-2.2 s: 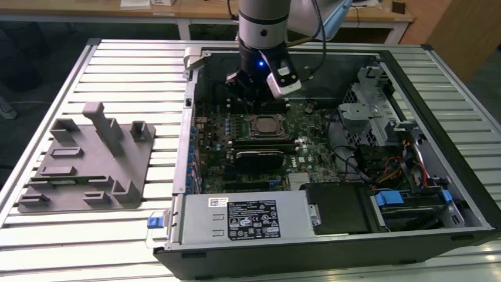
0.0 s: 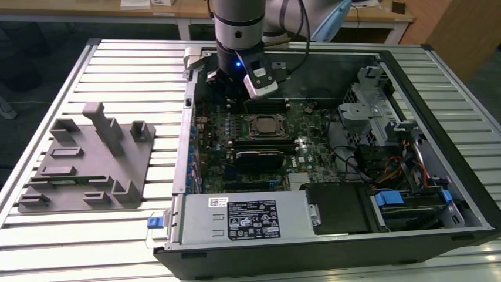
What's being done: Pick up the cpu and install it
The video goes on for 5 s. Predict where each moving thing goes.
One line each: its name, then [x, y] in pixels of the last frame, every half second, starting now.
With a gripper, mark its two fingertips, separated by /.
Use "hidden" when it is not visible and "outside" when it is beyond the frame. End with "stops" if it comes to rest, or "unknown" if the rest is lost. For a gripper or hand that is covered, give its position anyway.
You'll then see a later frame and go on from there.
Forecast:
thin metal CPU socket lever: [246, 108] [246, 108] [246, 107] [248, 107] [249, 107] [251, 106] [252, 106] [254, 106] [257, 107] [260, 108] [262, 109]
gripper: [239, 109]/[239, 109] [238, 106]/[238, 106] [237, 104]/[236, 104] [236, 101]/[235, 101] [235, 98]/[235, 98] [235, 97]/[235, 97] [236, 97]/[236, 97] [240, 97]/[240, 97] [246, 97]/[246, 97] [252, 97]/[252, 97] [255, 97]/[254, 97]

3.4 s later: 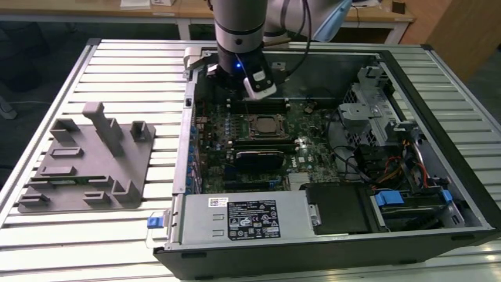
gripper: [239, 97]/[239, 97] [245, 97]/[244, 97] [251, 97]/[250, 97] [255, 97]/[254, 97] [255, 97]/[254, 97] [256, 97]/[256, 97] [257, 99]/[257, 99] [258, 100]/[258, 100] [259, 101]/[259, 101] [261, 102]/[261, 102] [264, 102]/[263, 102]

